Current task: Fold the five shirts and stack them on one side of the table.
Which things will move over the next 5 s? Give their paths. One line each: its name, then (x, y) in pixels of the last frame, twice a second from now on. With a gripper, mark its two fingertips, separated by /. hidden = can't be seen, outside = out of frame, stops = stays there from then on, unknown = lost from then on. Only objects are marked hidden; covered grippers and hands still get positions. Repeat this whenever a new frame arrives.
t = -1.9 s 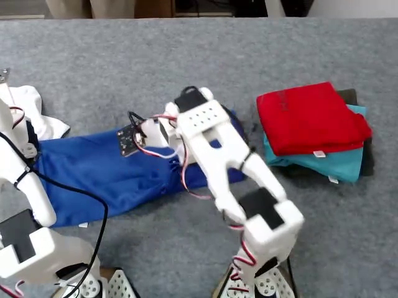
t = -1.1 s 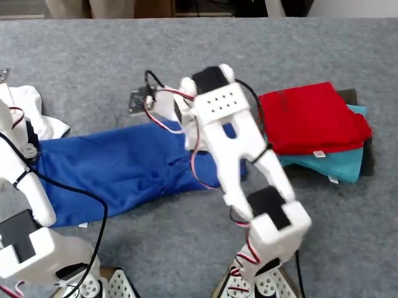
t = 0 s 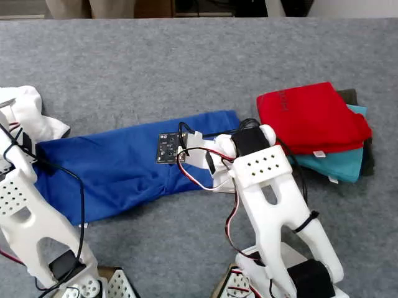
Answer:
blue shirt: (136, 165) (149, 162) (163, 160) (175, 157) (182, 156) (189, 154) stops
left gripper: (37, 163)/(42, 158) (74, 154)/(79, 151) (111, 145)/(116, 144) (148, 136)/(153, 137) (185, 129)/(190, 130) (221, 122)/(226, 123) (193, 96)/(211, 102) (0, 126)/(11, 122) (9, 161)/(21, 158) (17, 181)/(28, 178) (20, 190)/(31, 186)
right gripper: (210, 179)/(210, 168) (224, 155)/(227, 142) (238, 130)/(245, 117) (255, 110)/(264, 96) (280, 105)/(290, 91) (305, 101)/(315, 87) (283, 98)/(293, 84) (173, 107)/(184, 96) (164, 128)/(176, 120) (176, 138)/(183, 134) (181, 138)/(189, 133)

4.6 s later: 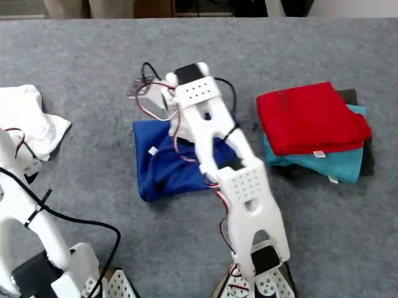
blue shirt: (188, 155) (188, 155) (188, 156) (188, 156) (188, 156) (189, 157) (189, 158) (190, 159) (194, 160) stops
left gripper: (19, 185)/(30, 182) (20, 191)/(31, 188) (22, 196)/(33, 193) (23, 199)/(34, 196) (25, 200)/(35, 198) (25, 201)/(35, 198) (25, 201)/(35, 198) (25, 201)/(35, 198) (41, 187)/(58, 182) (98, 145)/(119, 142) (138, 135)/(151, 134)
right gripper: (178, 140)/(184, 137) (181, 138)/(190, 132) (184, 135)/(195, 127) (180, 134)/(190, 127) (175, 132)/(181, 128) (184, 145)/(190, 141) (198, 160)/(203, 156) (212, 176)/(216, 172) (234, 183)/(238, 179) (238, 158)/(249, 150) (223, 129)/(236, 122)

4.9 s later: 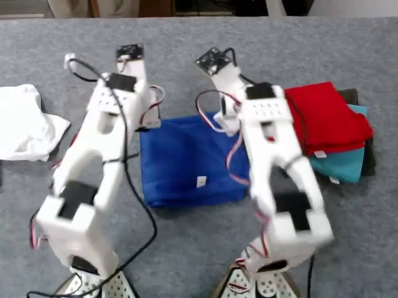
blue shirt: (195, 160) (194, 157) (193, 157) (193, 157) (193, 157) (192, 157) (192, 157) (192, 157) (192, 157) (192, 157) (196, 147)
left gripper: (137, 132)/(152, 131) (142, 145)/(149, 144) (143, 131)/(148, 130) (142, 133)/(147, 132) (142, 134)/(147, 134) (134, 127)/(142, 125) (113, 112)/(127, 106) (86, 121)/(100, 113) (75, 124)/(88, 115) stops
right gripper: (224, 133)/(238, 125) (218, 112)/(231, 107) (228, 110)/(233, 108) (239, 135)/(243, 132) (249, 160)/(253, 157) (262, 177)/(269, 173) (268, 180)/(282, 175) (236, 175)/(250, 170) (223, 172)/(239, 167) (226, 172)/(237, 169) (231, 148)/(238, 145)

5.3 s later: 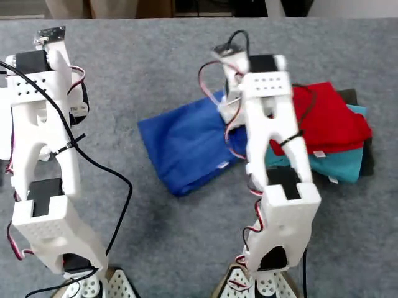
blue shirt: (200, 140) (273, 112) (308, 109) (309, 110) (312, 112) (314, 115) (316, 118) stops
left gripper: (72, 124)/(86, 115) (67, 117)/(81, 108) (67, 117)/(81, 108) (67, 117)/(81, 108) (67, 117)/(81, 108) (67, 117)/(81, 108) (67, 117)/(81, 108) (64, 117)/(77, 108) (25, 131)/(35, 123) outside outside
right gripper: (235, 130)/(240, 128) (306, 111)/(311, 109) (347, 115)/(352, 115) (348, 115)/(353, 115) (344, 119)/(350, 119) (340, 125)/(345, 125) (337, 126)/(345, 126) (357, 110)/(370, 111) (360, 125)/(373, 127) (342, 126)/(355, 126) (322, 103)/(337, 100)

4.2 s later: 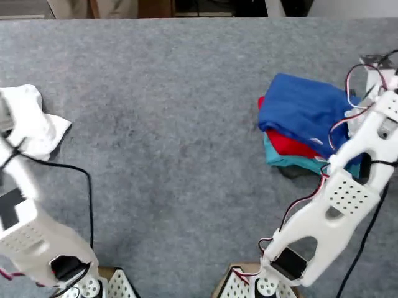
white printed shirt: (25, 125) (25, 126) (25, 126) (26, 127) (69, 151) (103, 165) (113, 168) stops
left gripper: (0, 140)/(9, 133) outside outside outside (133, 137)/(139, 136) (79, 133)/(90, 127) outside outside outside (1, 191)/(9, 186) (1, 191)/(9, 186)
right gripper: (353, 140)/(366, 142) (334, 117)/(348, 116) (314, 94)/(329, 90) (295, 71)/(311, 63) (290, 57)/(307, 47) (254, 80)/(271, 69) (214, 126)/(230, 116) (207, 150)/(223, 142) (212, 151)/(226, 145) (214, 143)/(227, 139) (211, 143)/(225, 138)

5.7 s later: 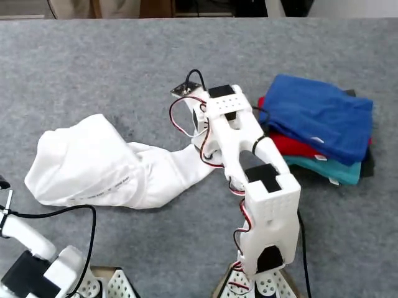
white printed shirt: (113, 168) (113, 168) (113, 168) (114, 168) (118, 158) (131, 125) (139, 126) (132, 134) (129, 161) (139, 161) (142, 160)
left gripper: (1, 191)/(9, 186) (1, 191)/(9, 186) (1, 191)/(9, 186) (1, 191)/(9, 186) (1, 190)/(9, 185) (0, 185)/(7, 180) (1, 180)/(12, 174) (3, 177)/(18, 171) (27, 171)/(49, 168) (106, 155)/(129, 151) (136, 151)/(158, 151)
right gripper: (208, 158)/(222, 152) (211, 155)/(221, 151) (213, 152)/(220, 149) (214, 147)/(219, 145) (206, 111)/(211, 108) (167, 20)/(173, 17) (119, 7)/(127, 6) (83, 14)/(91, 12) (125, 68)/(130, 64) (179, 81)/(184, 77) (187, 76)/(192, 72)

